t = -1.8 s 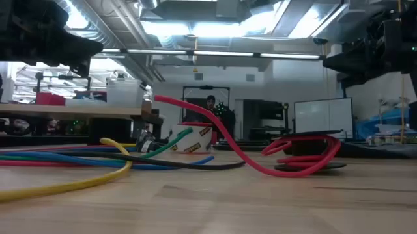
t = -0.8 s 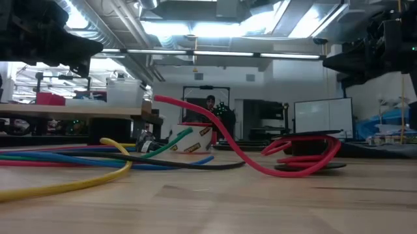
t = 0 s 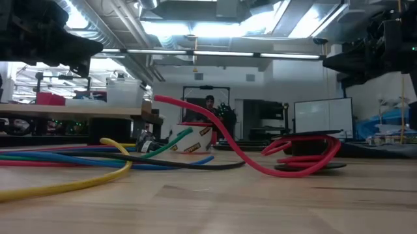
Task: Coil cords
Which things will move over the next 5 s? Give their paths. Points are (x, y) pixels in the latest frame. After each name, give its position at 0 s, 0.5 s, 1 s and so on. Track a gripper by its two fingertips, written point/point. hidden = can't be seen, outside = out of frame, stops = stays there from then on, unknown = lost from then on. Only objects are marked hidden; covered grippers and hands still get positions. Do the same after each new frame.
robot's left gripper: (102, 50)/(102, 50) (102, 50)/(102, 50) (102, 50)/(102, 50) (102, 50)/(102, 50) (102, 50)/(102, 50) (102, 50)/(102, 50) (106, 50)/(106, 50) (108, 59)/(108, 59) (121, 54)/(121, 51) (119, 95)/(122, 81) (129, 92)/(133, 78)
robot's right gripper: (322, 65)/(322, 67) (322, 65)/(322, 67) (322, 65)/(322, 67) (322, 65)/(322, 67) (322, 65)/(322, 66) (323, 63)/(323, 65) (322, 69)/(321, 76) (320, 59)/(316, 75) (314, 62)/(311, 77) (314, 60)/(309, 78) (327, 97)/(325, 116)

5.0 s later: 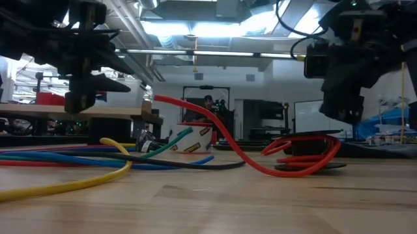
red cord: (287, 153) (286, 152) (286, 152) (285, 151) (283, 153) (290, 156) (302, 158) (281, 155) (251, 139) (262, 145) (286, 141)
black spool: (310, 151) (309, 151) (309, 151) (307, 151) (305, 151) (302, 151) (295, 148) (267, 136) (250, 134) (251, 139) (257, 144)
robot's left gripper: (129, 92)/(133, 78) (152, 95)/(155, 79) (174, 105)/(180, 88) (177, 102)/(183, 85) (177, 103)/(182, 85) (177, 103)/(182, 85) (177, 103)/(182, 85) (178, 102)/(183, 84) (190, 105)/(195, 91) (193, 105)/(198, 93) (193, 105)/(198, 93)
robot's right gripper: (327, 97)/(325, 116) (339, 105)/(336, 126) (329, 130)/(329, 147) (319, 121)/(318, 140) (321, 140)/(321, 158) (313, 133)/(313, 139) (309, 136)/(309, 136) (280, 123)/(280, 123) (255, 96)/(255, 97) (272, 95)/(272, 96) (375, 153)/(374, 154)

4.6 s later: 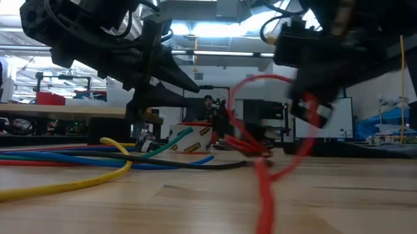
red cord: (267, 147) (290, 139) (306, 135) (294, 143) (271, 133) (262, 113) (275, 88) (299, 101) (347, 141) (352, 144) (330, 139)
black spool: (252, 140) (259, 145) (258, 148) (250, 148) (253, 148) (252, 148) (252, 149) (278, 151) (317, 153) (320, 153) (322, 154)
robot's right gripper: (298, 102)/(298, 103) (395, 167)/(394, 168) (357, 174)/(357, 174) (323, 161)/(323, 161) (268, 120)/(268, 120) (259, 61)/(259, 62) (375, 64)/(374, 65) outside outside (410, 108)/(410, 108) (325, 115)/(325, 116)

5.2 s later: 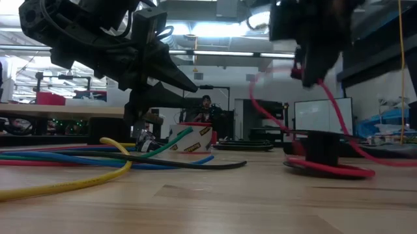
red cord: (319, 136) (330, 123) (341, 109) (366, 122) (362, 123) (354, 126) (348, 130) (340, 131) (334, 131) stops
black spool: (323, 154) (323, 154) (323, 153) (324, 153) (324, 153) (336, 151) stops
robot's left gripper: (190, 107)/(195, 94) (187, 113)/(192, 101) (187, 113)/(192, 101) (187, 113)/(192, 101) (186, 114)/(191, 102) (185, 116)/(190, 104) (196, 80)/(199, 62) (258, 130)/(268, 113) (295, 130)/(306, 111) (294, 136)/(305, 118) (294, 136)/(306, 119)
robot's right gripper: (309, 86)/(308, 87) outside outside outside (409, 82)/(408, 82) (360, 93)/(360, 92) (338, 102)/(338, 101) (329, 102)/(329, 102) (317, 102)/(317, 102) (317, 102)/(317, 102) (310, 102)/(310, 101)

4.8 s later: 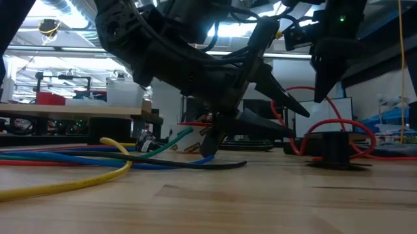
red cord: (333, 131) (331, 132) (330, 133) (332, 133) (332, 133) (333, 134) (335, 134) (339, 135) (327, 135) (327, 143) (337, 157)
black spool: (336, 151) (342, 151) (346, 151) (349, 151) (349, 151) (349, 151) (351, 151) (353, 152) (347, 147) (346, 147) (351, 152)
roll of packing tape: (192, 138) (192, 138) (192, 138) (192, 138) (192, 138) (192, 138) (192, 138) (192, 138) (190, 138) (187, 138) (182, 137)
robot's left gripper: (294, 136)/(306, 119) (293, 138)/(305, 121) (338, 142)/(352, 122) (347, 151)/(363, 127) (322, 172)/(338, 153) (306, 171)/(320, 156) (303, 168)/(316, 154) (307, 163)/(309, 161) (290, 166)/(290, 166) (222, 136)/(222, 136) (224, 109)/(224, 109)
robot's right gripper: (317, 103)/(317, 102) (304, 100)/(304, 100) (305, 100)/(305, 100) (307, 101)/(307, 101) (309, 101)/(309, 101) (308, 101)/(307, 101) (301, 99)/(301, 99) (296, 97)/(296, 97) (300, 99)/(300, 99) (301, 99)/(301, 99) (313, 96)/(309, 100)

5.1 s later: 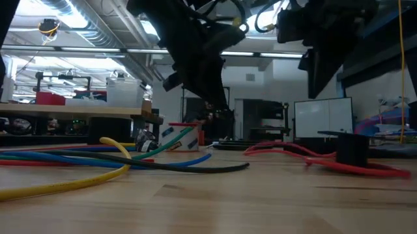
red cord: (339, 159) (339, 159) (339, 160) (338, 160) (333, 158) (316, 151) (292, 138) (275, 129) (273, 126) stops
black spool: (352, 153) (352, 153) (352, 153) (350, 152) (339, 147) (294, 111) (252, 47) hidden hidden hidden hidden
robot's left gripper: (223, 107)/(223, 107) (206, 56)/(206, 56) (179, 61)/(179, 61) (171, 61)/(171, 61) (171, 61)/(171, 61) (172, 60)/(172, 60) (177, 54)/(177, 54) (203, 51)/(203, 51) (214, 50)/(219, 46) (232, 10)/(237, 3) outside
robot's right gripper: (320, 93)/(314, 100) (392, 76)/(375, 94) (381, 125)/(373, 135) (378, 141)/(372, 152) (356, 137)/(355, 150) (318, 137)/(318, 137) (249, 42)/(249, 42) outside outside outside outside

